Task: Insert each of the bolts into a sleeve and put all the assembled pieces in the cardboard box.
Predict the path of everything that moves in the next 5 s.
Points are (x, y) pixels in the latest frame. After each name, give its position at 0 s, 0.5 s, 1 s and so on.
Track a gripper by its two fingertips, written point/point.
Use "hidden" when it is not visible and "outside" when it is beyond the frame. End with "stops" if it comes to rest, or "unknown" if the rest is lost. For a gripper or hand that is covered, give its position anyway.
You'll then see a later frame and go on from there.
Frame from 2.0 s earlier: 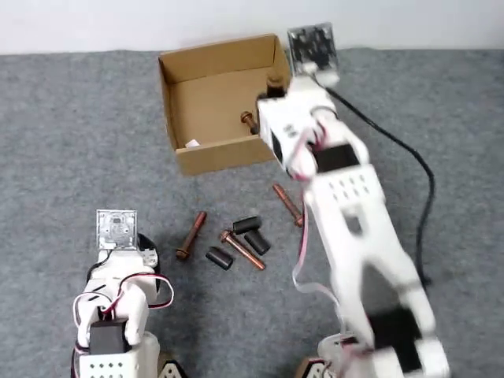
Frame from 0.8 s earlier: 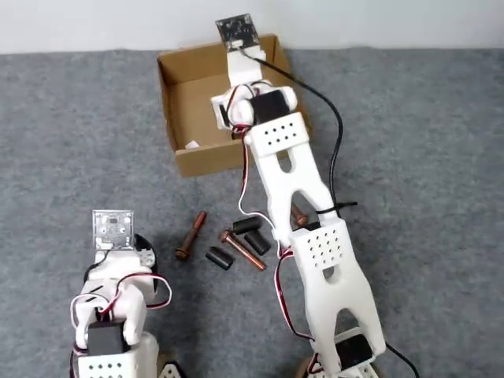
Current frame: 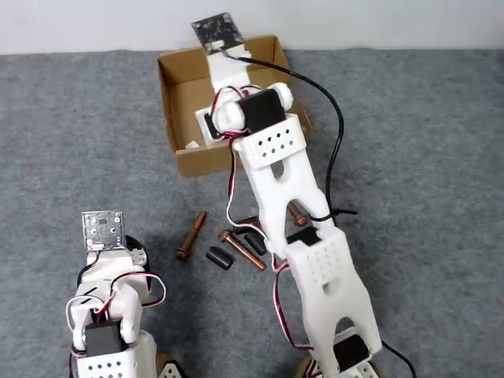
black sleeve: (257, 242) (257, 242) (256, 244) (255, 245) (257, 235) hidden hidden (363, 257) stops
left gripper: (120, 235)/(127, 235) (120, 235)/(127, 235) (120, 235)/(127, 235) (120, 235)/(127, 235) (120, 235)/(127, 235) (125, 235)/(132, 235) (136, 220)/(148, 221) (155, 210)/(171, 210) (200, 218)/(221, 218) (212, 237)/(236, 234) (216, 245)/(241, 241)
right gripper: (221, 130)/(248, 121) (234, 197)/(256, 187) (243, 238)/(263, 228) (248, 249)/(263, 240) (250, 239)/(265, 231) (294, 235)/(310, 234) (326, 246)/(344, 248) (352, 254)/(371, 260) stops

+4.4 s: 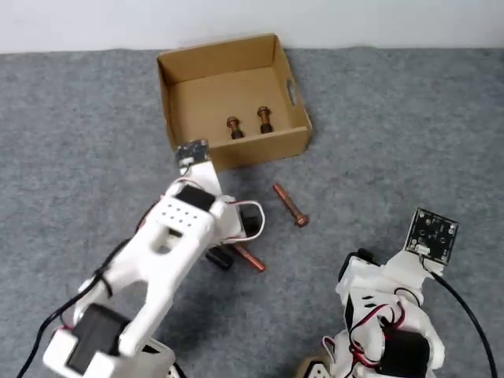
copper bolt: (242, 250) (244, 255) (246, 259) (247, 263) (248, 266) (247, 266) (245, 261) (235, 248) (219, 232) (203, 216) (207, 218)
black sleeve: (365, 257) (364, 256) (364, 256) (364, 256) (364, 256) (364, 256) (366, 252) (345, 253) (307, 258) (270, 264) (258, 263)
black sleeve: (220, 258) (219, 260) (218, 263) (216, 268) (209, 280) (207, 282) (207, 282) (207, 282) (207, 282) (207, 282) hidden
left gripper: (211, 235)/(235, 232) (216, 243)/(240, 239) (220, 251)/(245, 246) (223, 259)/(250, 254) (220, 268)/(257, 264) (232, 265)/(255, 263) (239, 255)/(252, 254) (228, 240)/(241, 239) (210, 225)/(225, 225) (193, 211)/(208, 210) (196, 213)/(212, 212)
right gripper: (354, 254)/(373, 261) (353, 254)/(372, 260) (353, 254)/(372, 260) (353, 254)/(372, 260) (353, 254)/(372, 260) (353, 254)/(372, 260) (355, 250)/(374, 256) (334, 252)/(353, 255) (297, 260)/(315, 257) (261, 268)/(278, 259) (249, 268)/(266, 256)

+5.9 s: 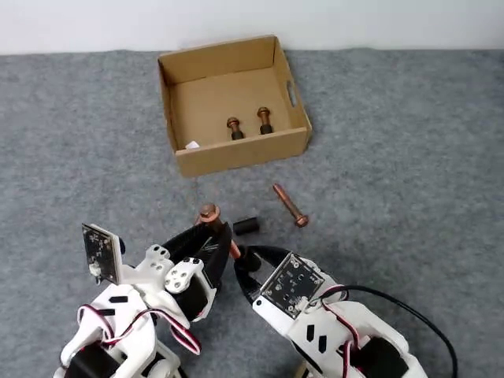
copper bolt: (221, 231) (224, 231) (227, 232) (231, 243) (238, 260) (251, 251) (270, 221) (258, 129) (254, 103) (250, 123) hidden
black sleeve: (248, 259) (248, 260) (248, 261) (248, 262) (247, 264) (253, 254) (270, 225) (258, 131) hidden hidden hidden
left gripper: (211, 223)/(227, 224) (214, 224)/(230, 226) (217, 225)/(232, 227) (223, 236)/(238, 239) (226, 248)/(250, 257) (200, 236)/(227, 249) (146, 221)/(154, 221) (130, 235)/(137, 235) (125, 236)/(132, 236) (125, 236)/(132, 236) (121, 237)/(128, 237)
right gripper: (238, 264)/(254, 250) (238, 264)/(254, 250) (238, 265)/(254, 251) (238, 266)/(255, 252) (239, 268)/(255, 252) (246, 256)/(262, 242) (261, 227)/(280, 220) (247, 130)/(267, 127) (244, 104)/(263, 101) (243, 126)/(259, 122) (242, 148)/(261, 140)

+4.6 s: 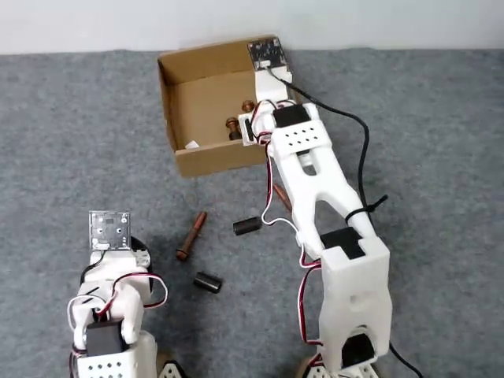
left gripper: (125, 236)/(132, 236) (120, 237)/(127, 237) (117, 238)/(124, 238) (117, 238)/(124, 238) (117, 238)/(124, 238) (117, 238)/(124, 238) (118, 237)/(125, 237) (123, 235)/(130, 235) (120, 232)/(127, 232) (110, 232)/(117, 235) (130, 214)/(138, 218)
right gripper: (243, 126)/(261, 122) (242, 154)/(261, 145) (242, 185)/(260, 171) (243, 219)/(258, 201) (243, 235)/(254, 217) (242, 232)/(251, 217) (245, 226)/(255, 212) (291, 211)/(305, 203) (362, 242)/(377, 244) (391, 253)/(405, 260) (403, 251)/(418, 259)

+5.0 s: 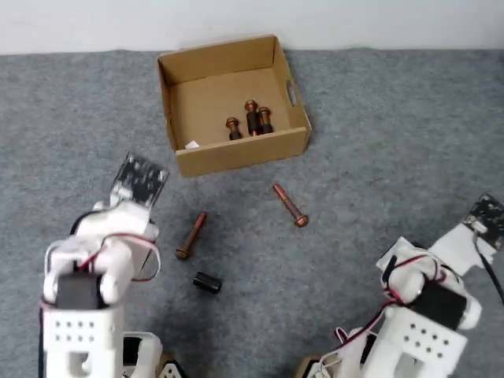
black sleeve: hidden hidden (414, 253) (414, 253) (414, 253) (414, 253) (414, 253) (403, 246) (363, 232) (296, 243) (266, 255)
copper bolt: (291, 206) (291, 206) (291, 206) (291, 206) (291, 205) (295, 204) hidden hidden (254, 196) (229, 217) (226, 221)
left gripper: (130, 214)/(138, 218) (181, 191)/(187, 201) (231, 178)/(233, 194) (271, 186)/(267, 206) (295, 195)/(287, 213) (300, 202)/(294, 213) (305, 174)/(304, 186) (290, 167)/(294, 178) (246, 192)/(257, 201) (222, 210)/(236, 215) (218, 213)/(234, 217)
right gripper: (403, 251)/(418, 259) (403, 251)/(420, 259) (403, 251)/(421, 258) (403, 251)/(421, 258) (403, 251)/(421, 258) (403, 251)/(421, 258) (403, 251)/(421, 258) (391, 246)/(411, 252) (350, 235)/(372, 238) (286, 250)/(305, 244) (257, 262)/(275, 252)

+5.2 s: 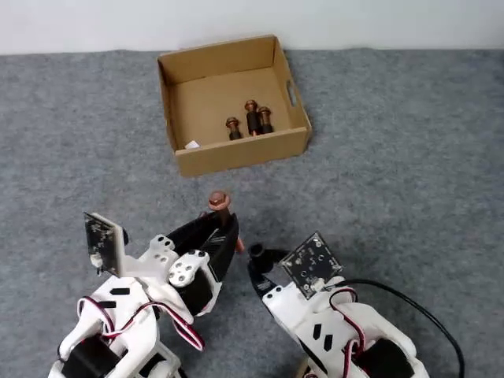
black sleeve: (260, 257) (255, 258) (251, 259) (249, 261) (250, 263) (248, 266) (261, 258) (297, 219) (280, 128) hidden hidden
copper bolt: (228, 221) (228, 222) (228, 222) (237, 229) (242, 243) (246, 258) (262, 253) (298, 214) (280, 125) (255, 113) (244, 125)
left gripper: (219, 213)/(235, 216) (219, 214)/(235, 216) (219, 214)/(235, 216) (227, 220)/(244, 223) (234, 236)/(250, 240) (232, 252)/(260, 264) (198, 238)/(225, 249) (132, 237)/(144, 240) (127, 247)/(135, 248) stops
right gripper: (250, 265)/(269, 253) (246, 265)/(264, 253) (241, 266)/(259, 253) (240, 268)/(258, 254) (240, 268)/(258, 255) (239, 269)/(258, 255) (252, 260)/(272, 246) (284, 220)/(307, 216) (268, 132)/(289, 128) (246, 119)/(264, 115) (237, 131)/(254, 125)

